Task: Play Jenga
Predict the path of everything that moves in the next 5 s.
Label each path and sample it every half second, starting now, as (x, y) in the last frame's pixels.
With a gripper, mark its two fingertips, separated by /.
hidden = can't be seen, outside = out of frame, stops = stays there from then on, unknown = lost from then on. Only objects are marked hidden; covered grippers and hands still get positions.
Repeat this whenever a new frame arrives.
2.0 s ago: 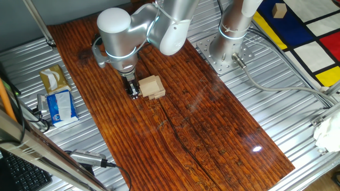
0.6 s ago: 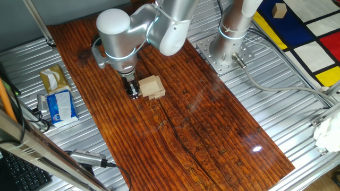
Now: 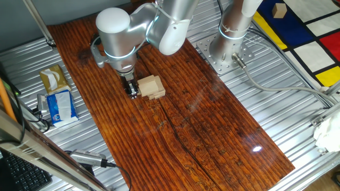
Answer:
wooden Jenga block: (146, 80) (144, 81) (144, 81) (142, 81) (137, 80) (134, 79) stops
wooden Jenga block: (148, 85) (147, 86) (146, 86) (144, 86) (139, 86) (135, 85) stops
wooden Jenga block: (150, 91) (148, 91) (148, 92) (145, 92) (141, 91) (137, 90) stops
wooden Jenga block: (149, 88) (147, 89) (146, 89) (144, 89) (140, 88) (136, 87) stops
wooden Jenga block: (141, 92) (139, 92) (138, 93) (136, 93) (131, 92) (128, 91) (126, 92) stops
black robot gripper: (134, 97)/(132, 91) (132, 98)/(130, 92) (132, 98)/(129, 92) (130, 98)/(127, 92) (125, 98)/(123, 92) (122, 97)/(120, 91) stops

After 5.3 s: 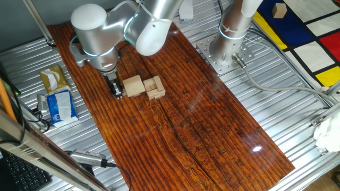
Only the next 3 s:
wooden Jenga block: (135, 91) (136, 92) (136, 92) (136, 91) (134, 93) (130, 97) (129, 99)
wooden Jenga block: (134, 89) (135, 89) (135, 89) (135, 89) (136, 90) (138, 93) (139, 94)

